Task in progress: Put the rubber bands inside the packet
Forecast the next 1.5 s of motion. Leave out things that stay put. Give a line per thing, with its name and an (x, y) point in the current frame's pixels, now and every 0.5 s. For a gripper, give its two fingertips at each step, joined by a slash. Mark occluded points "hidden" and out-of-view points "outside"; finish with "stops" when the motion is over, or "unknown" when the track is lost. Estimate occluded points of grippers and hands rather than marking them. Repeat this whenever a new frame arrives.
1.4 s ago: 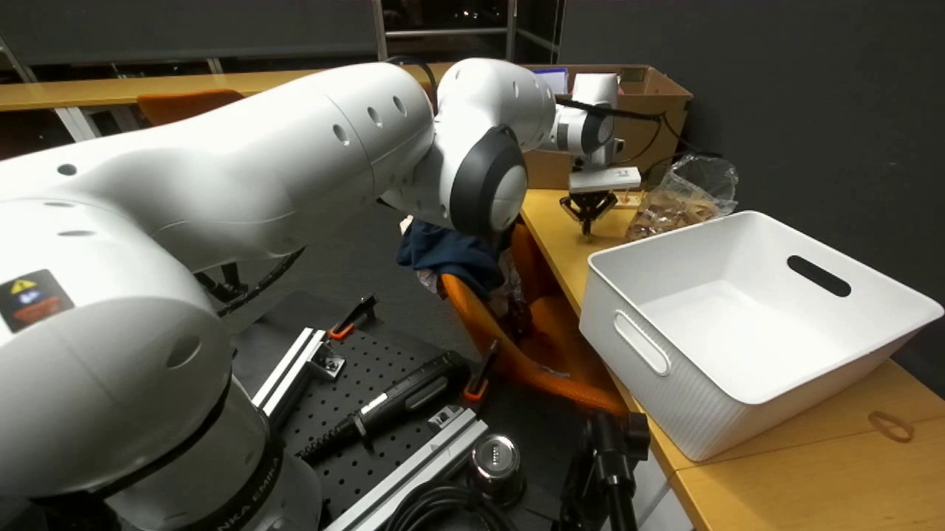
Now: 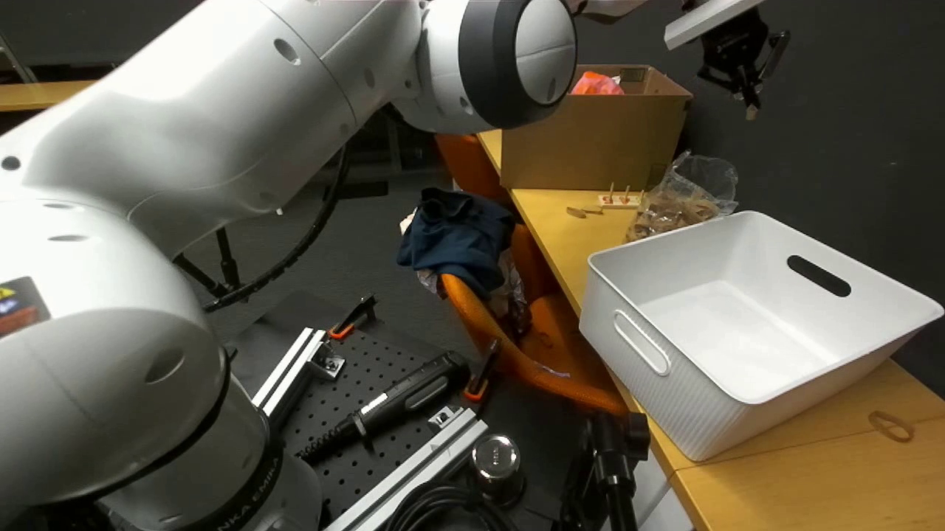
tan rubber band: (752, 111) (733, 130) (707, 160) (698, 188)
gripper: (758, 107)/(757, 108) (745, 126)/(743, 127) (718, 157)/(716, 157) (715, 175)/(692, 179)

